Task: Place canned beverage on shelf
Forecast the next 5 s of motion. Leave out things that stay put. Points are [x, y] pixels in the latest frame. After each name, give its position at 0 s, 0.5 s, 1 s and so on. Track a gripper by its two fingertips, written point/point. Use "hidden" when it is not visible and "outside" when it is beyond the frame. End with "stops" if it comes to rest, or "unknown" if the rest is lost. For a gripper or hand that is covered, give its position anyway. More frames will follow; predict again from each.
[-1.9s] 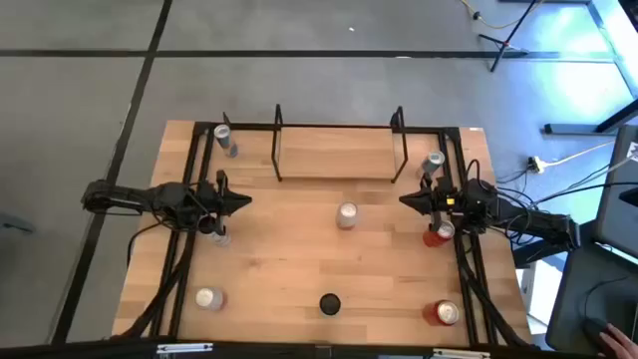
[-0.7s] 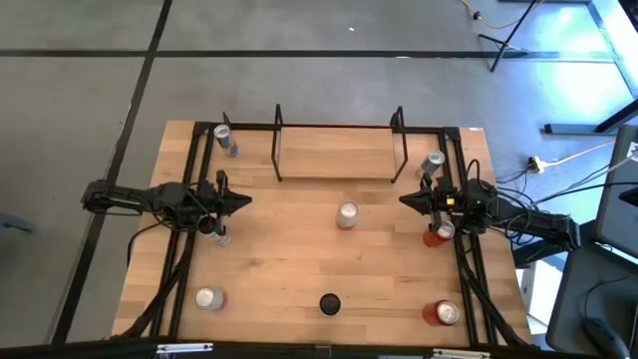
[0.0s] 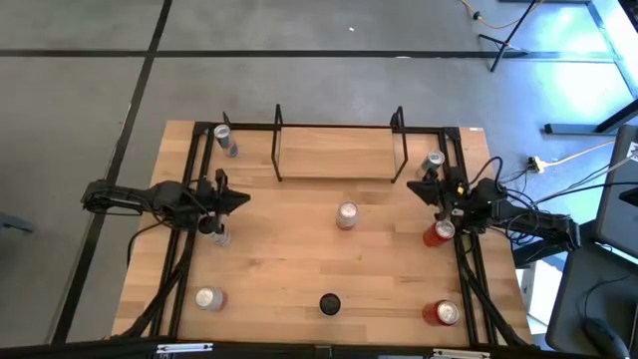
silver can with red band: [347, 215] [347, 215] [347, 215] [347, 215] [347, 215] [347, 215] [347, 215] [347, 215] [356, 192] [366, 168] [374, 149]
robot's left gripper: [249, 196]/[249, 197] [233, 169]/[233, 170] [244, 169]/[244, 170] [257, 173]/[257, 174] [257, 173]/[257, 174] [257, 171]/[257, 172] [257, 171]/[257, 172] [257, 171]/[257, 172] [256, 171]/[257, 172] [254, 167]/[254, 168] [253, 166]/[253, 167]
robot's right gripper: [408, 182]/[408, 182] [403, 172]/[403, 172] [369, 169]/[369, 169] [337, 164]/[337, 164] [336, 194]/[339, 182] [343, 210]/[349, 186] [340, 215]/[349, 195] [341, 218]/[351, 201] [347, 216]/[353, 201] [357, 188]/[358, 171] [376, 151]/[378, 135]

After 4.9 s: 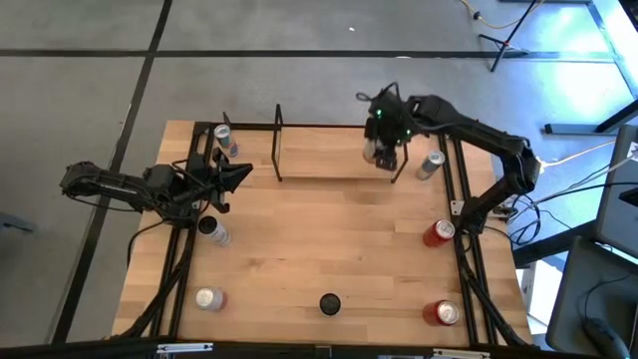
robot's left gripper: [253, 166]/[253, 167] [253, 166]/[253, 167] [252, 166]/[252, 167] [251, 165]/[252, 166] [251, 163]/[251, 164] [245, 149]/[246, 158] [282, 183]/[282, 198] [279, 235]/[279, 251] [260, 263]/[264, 278] [232, 274]/[242, 294] [197, 283]/[210, 303]
robot's right gripper: [374, 154]/[376, 138] [379, 154]/[381, 139] [376, 153]/[378, 139] [376, 156]/[379, 135] [377, 139]/[381, 116] [365, 165]/[364, 142] [363, 223]/[363, 195] [386, 269]/[385, 238] [389, 282]/[388, 252] stops

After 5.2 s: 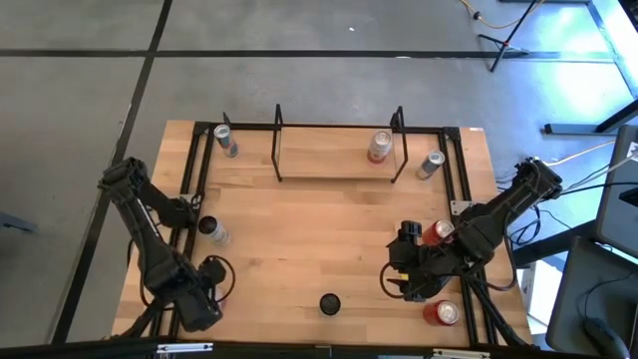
silver can with red band: [210, 298] [210, 298] [214, 298] [236, 290] [276, 263] hidden hidden [306, 250] stops
robot's left gripper: [196, 291]/[208, 311] [195, 290]/[207, 309] [200, 292]/[210, 311] [227, 287]/[234, 302] [273, 245]/[279, 261] [290, 239]/[297, 254] [294, 241]/[302, 255] [296, 243]/[305, 261] [292, 234]/[298, 255] [261, 234]/[263, 259] [250, 237]/[254, 258]
robot's right gripper: [387, 278]/[387, 248] [387, 279]/[387, 248] [387, 279]/[387, 248] [388, 278]/[389, 248] [392, 275]/[392, 245] [391, 275]/[392, 245] [390, 276]/[391, 246] [389, 276]/[390, 246] [378, 278]/[379, 248] [332, 255]/[338, 227] [310, 250]/[316, 224]

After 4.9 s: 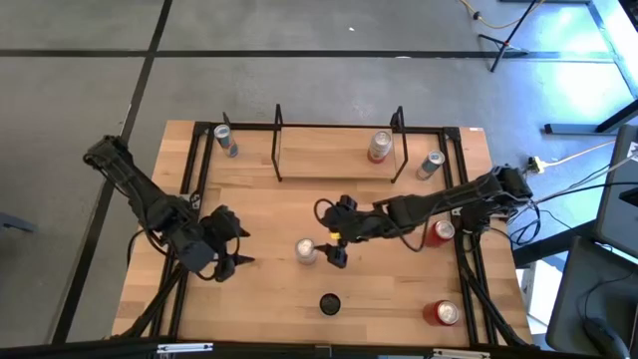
silver can with red band: [306, 250] [306, 250] [306, 250] [306, 250] [327, 227] [352, 198] [378, 169] [380, 162] stops
robot's left gripper: [250, 237]/[254, 259] [250, 236]/[255, 257] [250, 236]/[255, 257] [251, 235]/[255, 257] [251, 236]/[255, 257] [251, 236]/[255, 257] [251, 234]/[256, 255] [253, 229]/[259, 250] [256, 220]/[264, 239] stops
robot's right gripper: [314, 248]/[321, 222] [300, 258]/[304, 232] [300, 258]/[305, 233] [301, 256]/[304, 238] [317, 242]/[320, 224] [351, 205]/[356, 187] [371, 173]/[378, 156] [371, 164]/[376, 148] [374, 163]/[380, 148] [374, 164]/[381, 148] [376, 163]/[384, 144]

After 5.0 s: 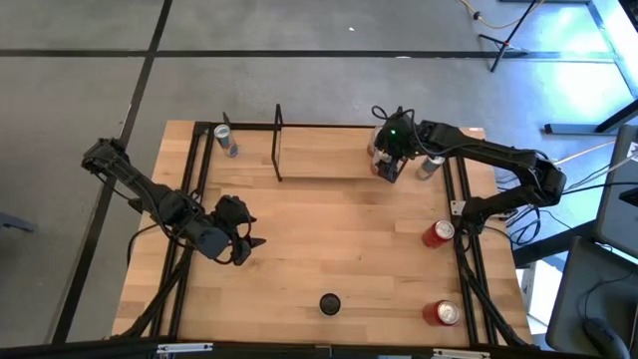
white can with black top: [330, 303] [330, 303] [330, 303] [330, 303] [330, 302] [329, 300] [332, 268] [341, 191] [349, 150] [355, 136] [358, 139]
robot's left gripper: [257, 221]/[265, 240] [257, 222]/[265, 240] [270, 228]/[276, 248] [293, 265]/[293, 288] [288, 291]/[287, 314] [284, 293]/[285, 315] [273, 277]/[273, 298] [263, 235]/[260, 257] [265, 213]/[267, 234] [266, 207]/[269, 227] [267, 203]/[270, 223]
robot's right gripper: [376, 163]/[384, 144] [375, 155]/[384, 136] [345, 203]/[349, 181] [338, 280]/[337, 253] [328, 319]/[326, 291] [326, 318]/[324, 293] [326, 279]/[326, 262] [336, 187]/[341, 174] [349, 139]/[354, 127] stops

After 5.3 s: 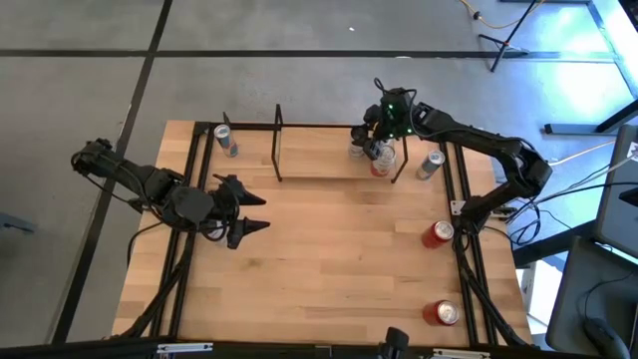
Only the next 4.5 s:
white can with black top: [214, 231] [214, 231] [214, 231] [214, 231] [214, 231] [217, 235] [233, 239] [273, 242] [301, 241] hidden
robot's left gripper: [267, 204]/[270, 224] [267, 206]/[270, 226] [253, 216]/[257, 235] [212, 207]/[219, 226] [202, 216]/[215, 231] [205, 222]/[216, 234] [222, 224]/[228, 237] [270, 229]/[273, 244] [297, 230]/[300, 245] [298, 228]/[302, 247]
robot's right gripper: [353, 141]/[358, 130] [354, 131]/[363, 112] [333, 180]/[335, 158] [326, 231]/[329, 205] [322, 233]/[326, 208] [322, 234]/[326, 209] [327, 251]/[330, 225] [339, 255]/[345, 229] [362, 265]/[368, 239] [364, 262]/[371, 237]

